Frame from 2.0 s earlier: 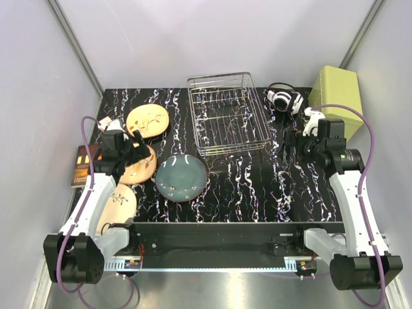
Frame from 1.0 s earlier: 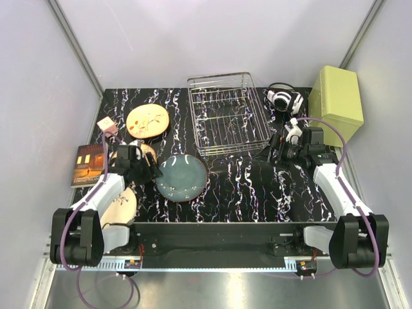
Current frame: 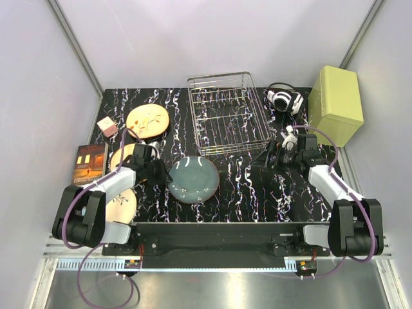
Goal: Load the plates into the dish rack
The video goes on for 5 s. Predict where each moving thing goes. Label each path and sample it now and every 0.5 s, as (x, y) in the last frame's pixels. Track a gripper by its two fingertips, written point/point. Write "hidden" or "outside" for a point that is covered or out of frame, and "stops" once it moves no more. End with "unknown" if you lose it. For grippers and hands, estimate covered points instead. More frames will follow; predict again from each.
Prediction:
dark teal plate: (193, 180) (212, 194) (224, 193) (223, 192) (225, 181) (233, 109) (253, 72) (253, 70) (247, 77) (247, 84) (245, 89)
robot's left gripper: (170, 182)/(172, 181) (188, 189)/(190, 189) (200, 189)/(202, 188) (199, 188)/(201, 188) (177, 165)/(193, 167) (160, 131)/(180, 134) (153, 127)/(173, 128) (152, 131)/(171, 132) stops
robot's right gripper: (251, 163)/(262, 168) (246, 176)/(256, 184) (235, 186)/(240, 190) (238, 189)/(239, 189) (241, 178)/(241, 178) (251, 103)/(252, 103) (267, 69)/(267, 69) (267, 68)/(267, 68) (257, 73)/(258, 73) (255, 83)/(255, 83) (248, 84)/(260, 81)

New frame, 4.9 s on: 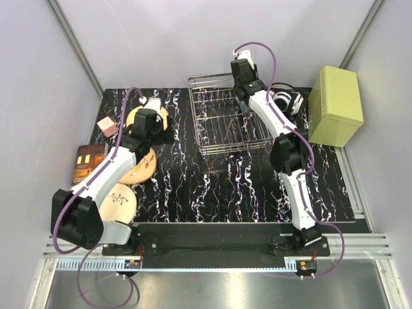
orange bird-pattern plate: (133, 164) (133, 164) (133, 164) (133, 164) (133, 164) (133, 164) (146, 166) (174, 181) (182, 188) stops
robot's left gripper: (151, 134)/(171, 134) (137, 127)/(158, 130) (134, 147)/(150, 153) (129, 163)/(142, 173) (132, 177)/(142, 188) (147, 171)/(153, 178) (158, 173)/(159, 174) (184, 200)/(184, 202) (203, 204)/(204, 213) (150, 157)/(161, 157) (155, 187)/(163, 182)
robot's right gripper: (250, 84)/(258, 82) (252, 82)/(269, 78) (228, 138)/(242, 133) (222, 147)/(235, 143) (221, 148)/(233, 143) (223, 152)/(236, 147) (224, 152)/(236, 147) (228, 158)/(241, 153) (237, 171)/(251, 167) (229, 172)/(240, 176) (217, 178)/(227, 184)

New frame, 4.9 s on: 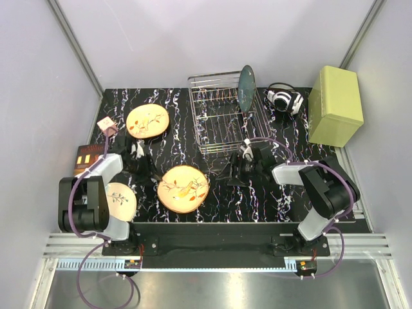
orange bird-pattern plate: (183, 189) (186, 189) (194, 190) (198, 189) (199, 188) (193, 192) (191, 191) (195, 188) (200, 191) (204, 193) (208, 195)
robot's left gripper: (153, 184)/(162, 180) (168, 194)/(170, 192) (176, 195)/(177, 194) (180, 195)/(181, 194) (181, 196)/(182, 195) (178, 206)/(185, 203) (168, 193)/(177, 191) (176, 183)/(176, 183) (181, 191)/(181, 191) (185, 196)/(185, 196) (188, 197)/(189, 197)
robot's right gripper: (218, 178)/(228, 183) (212, 180)/(221, 185) (210, 187)/(215, 190) (211, 185)/(216, 188) (212, 184)/(216, 185) (209, 186)/(212, 186) (208, 197)/(209, 197) (213, 190)/(215, 189) (219, 196)/(221, 196) (216, 194)/(221, 196) (215, 195)/(217, 197)

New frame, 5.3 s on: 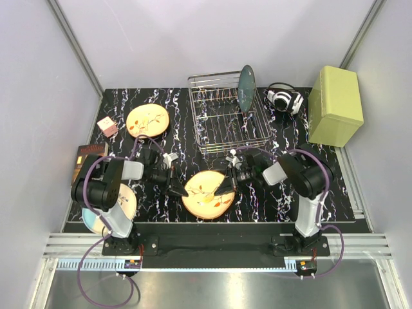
orange bird-pattern plate: (208, 194) (216, 154) (226, 102) hidden hidden hidden hidden (242, 91) stops
robot's left gripper: (188, 195)/(188, 195) (185, 175)/(189, 176) (164, 144)/(177, 147) (146, 150)/(164, 150) (148, 150)/(165, 150) (147, 152)/(164, 152) (139, 152)/(158, 152) (121, 154)/(142, 154) (78, 187)/(102, 188) (77, 214)/(98, 209) (84, 221)/(103, 216)
robot's right gripper: (216, 195)/(217, 196) (223, 174)/(225, 173) (227, 90)/(232, 89) (241, 82)/(245, 82) (242, 78)/(246, 77) (244, 79)/(248, 78) (242, 90)/(246, 89) (237, 87)/(255, 82) (226, 108)/(245, 99) (217, 127)/(232, 120) (217, 126)/(232, 120)

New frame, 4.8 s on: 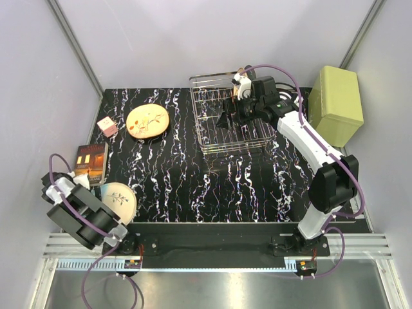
cream and light blue plate: (109, 208) (116, 204) (143, 201) (159, 201) (163, 201) (166, 202) (170, 202) (187, 198) (201, 190) (204, 187) (211, 182)
robot's left gripper: (83, 221)/(103, 216) (90, 210)/(108, 211) (120, 195)/(134, 201) (150, 180)/(163, 186) (137, 180)/(156, 173) (137, 201)/(156, 190) (138, 206)/(158, 195) (159, 212)/(179, 202) (181, 199)/(199, 190) (183, 203)/(201, 194) (153, 173)/(171, 166)
robot's right gripper: (217, 126)/(232, 120) (218, 132)/(234, 126) (225, 155)/(241, 150) (231, 161)/(246, 158) (228, 163)/(242, 164) (226, 166)/(239, 171) (223, 167)/(236, 173) (224, 184)/(236, 193) (219, 183)/(227, 193) (219, 190)/(221, 191) (224, 181)/(226, 181)

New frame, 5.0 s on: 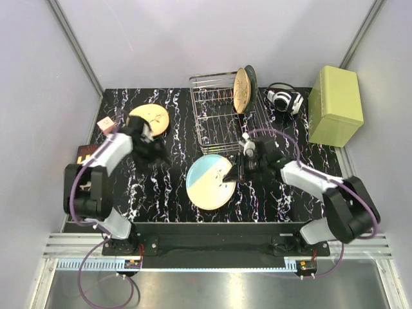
cream and light blue plate: (211, 182) (214, 100) (228, 75) (231, 75) (232, 83) (233, 84) (234, 85) (236, 89) stops
robot's left gripper: (153, 173)/(171, 165) (110, 152)/(133, 147) (92, 153)/(115, 144) (94, 155)/(117, 147) (94, 154)/(117, 147) (96, 155)/(119, 148) (97, 155)/(120, 148) (99, 156)/(122, 148) (104, 154)/(126, 147) (112, 119)/(133, 116) (123, 114)/(141, 112)
robot's right gripper: (224, 180)/(226, 181) (222, 101)/(224, 100) (236, 82)/(239, 82) (238, 75)/(241, 75) (234, 83)/(237, 82) (236, 81)/(239, 80) (237, 81)/(240, 81) (240, 84)/(243, 83) (237, 93)/(242, 92) (230, 89)/(248, 86) (230, 78)/(251, 74)

